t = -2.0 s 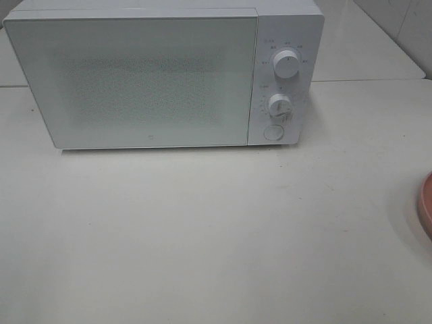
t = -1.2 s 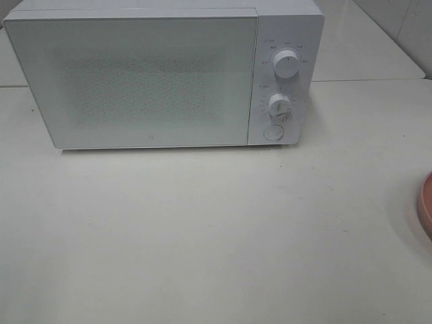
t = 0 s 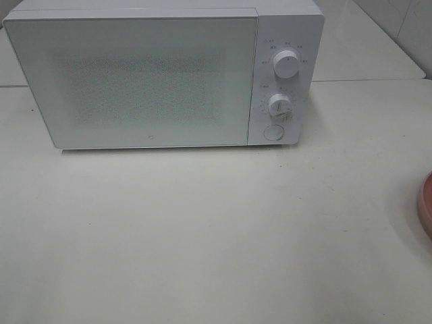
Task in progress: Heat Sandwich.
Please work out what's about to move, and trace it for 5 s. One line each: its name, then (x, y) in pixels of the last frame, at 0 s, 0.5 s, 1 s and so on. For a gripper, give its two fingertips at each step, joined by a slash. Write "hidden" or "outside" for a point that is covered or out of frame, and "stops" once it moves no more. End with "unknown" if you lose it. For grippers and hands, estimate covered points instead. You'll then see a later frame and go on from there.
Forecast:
black robot gripper: outside outside (380, 76)/(386, 74) (350, 98)/(357, 96) (307, 131)/(313, 129) (290, 144)/(297, 143) (294, 141)/(299, 142) (301, 138)/(304, 142) (307, 142)/(307, 148) (300, 155)/(300, 161) (283, 151)/(283, 157)

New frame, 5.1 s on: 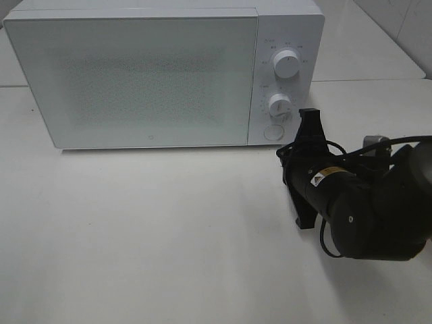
white microwave door: (140, 82) (140, 82) (140, 82) (139, 87) (131, 99) (96, 136) (64, 152) (57, 155) stops
black robot gripper: (280, 151)/(280, 156) (277, 140)/(277, 145) (273, 130)/(273, 135) (272, 130)/(272, 135) (271, 130)/(271, 134) (271, 130)/(271, 134) (271, 130)/(271, 134) (273, 138)/(273, 143) (275, 152)/(276, 156) (277, 165)/(280, 169) (306, 201)/(313, 201)

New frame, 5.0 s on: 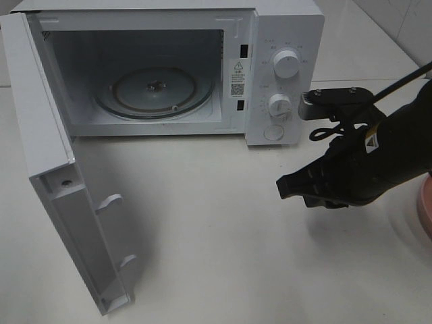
black robot gripper: (306, 201)/(313, 201) (346, 216)/(355, 215) (387, 230)/(417, 222) (410, 229)/(431, 220) (407, 236)/(431, 225) (398, 241)/(431, 228) (402, 241)/(430, 230) (417, 241)/(428, 234) (427, 239)/(431, 235) (430, 237)/(431, 233) (431, 234)/(431, 230)

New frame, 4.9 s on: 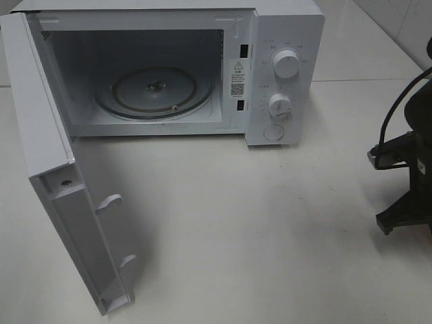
pink plate with sandwich: hidden hidden hidden hidden (408, 201) (371, 195) (325, 187) (280, 181) (251, 179) (242, 175) (245, 164)
black robot gripper: (431, 235)/(431, 231) (431, 230)/(431, 225) (431, 227)/(431, 221) (420, 230)/(427, 223) (389, 232)/(396, 225) (361, 228)/(367, 220) (332, 222)/(338, 214) (304, 215)/(311, 207) (291, 205)/(298, 198) (284, 198)/(291, 191) (287, 182)/(293, 174)

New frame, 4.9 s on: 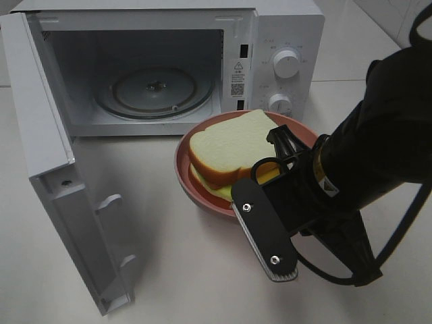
pink plate with sandwich: (249, 164) (231, 162) (214, 136) (199, 132) (185, 128) (172, 124) (159, 114) (154, 104) (159, 96) (158, 90) (152, 89)
black robot gripper: (290, 183)/(296, 176) (275, 178)/(281, 170) (258, 150)/(264, 142) (237, 144)/(243, 137) (219, 140)/(225, 133) (201, 134)/(207, 128) (185, 124)/(191, 118) (177, 114)/(182, 108) (174, 108)/(179, 101) (169, 103)/(174, 97) (164, 103)/(168, 97)

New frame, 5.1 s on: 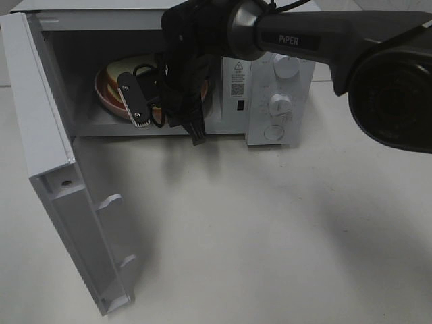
pink plate with sandwich: (151, 88) (158, 88) stops
black robot gripper: (163, 103)/(167, 97) (164, 107)/(167, 98) (164, 112)/(166, 94) (170, 122)/(171, 94) (180, 134)/(180, 98) (190, 146)/(189, 101) (216, 159)/(215, 111) (243, 174)/(247, 123) (283, 193)/(300, 141) (356, 230)/(383, 175) outside

